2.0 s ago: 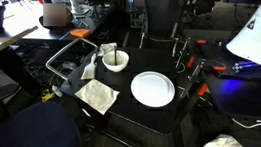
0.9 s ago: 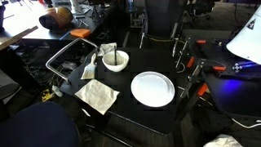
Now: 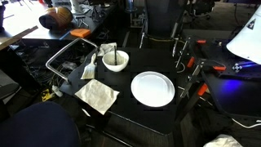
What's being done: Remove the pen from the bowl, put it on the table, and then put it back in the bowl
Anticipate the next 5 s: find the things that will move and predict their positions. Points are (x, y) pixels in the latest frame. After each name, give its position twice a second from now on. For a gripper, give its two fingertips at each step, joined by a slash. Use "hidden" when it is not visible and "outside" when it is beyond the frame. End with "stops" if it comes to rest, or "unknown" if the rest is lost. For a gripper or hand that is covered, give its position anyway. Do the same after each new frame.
gripper: outside outside outside/(107, 2) (127, 20)/(104, 22) (127, 36)/(106, 39) (125, 43)/(106, 47) (123, 46)/(105, 50) (122, 53)/(110, 55) (122, 55)/(110, 57) (121, 57)/(110, 59) (116, 57)/(114, 58)

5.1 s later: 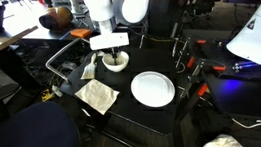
black pen: (115, 56) (112, 54) (115, 41) (126, 37) (138, 44) (142, 52) (143, 56) (142, 60) stops
gripper: (116, 57)/(114, 57) (112, 51)/(110, 52) (115, 38)/(113, 38) (126, 33)/(124, 33) (139, 41)/(137, 41) (142, 50)/(140, 51) (144, 54)/(141, 55) (146, 49)/(135, 53) (145, 45)/(131, 50) stops

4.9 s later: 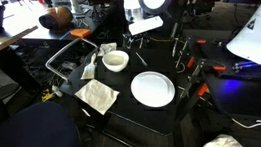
black pen: (142, 60) (142, 60) (142, 60) (141, 60) (140, 60) (135, 63) (135, 59) (133, 52) (128, 45) (124, 40) (121, 40)
gripper: (145, 46)/(132, 51) (143, 48)/(130, 52) (143, 51)/(130, 55) (142, 54)/(129, 57) (135, 56)/(129, 58) (133, 56)/(130, 57) (134, 53)/(131, 53) (133, 47)/(130, 47) (130, 41)/(127, 41) (125, 37)/(122, 36) (120, 34)/(117, 33)

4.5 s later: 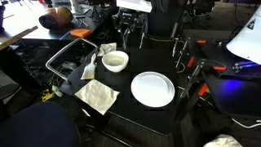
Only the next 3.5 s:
black pen: (124, 40) (121, 40) (118, 40) (116, 43) (116, 47) (115, 49) (114, 52) (115, 56)
gripper: (125, 37)/(122, 36) (120, 33)/(117, 33) (117, 29)/(114, 29) (115, 30)/(112, 30) (114, 33)/(111, 34) (112, 36)/(109, 36) (111, 39)/(108, 39) (116, 38)/(104, 40)

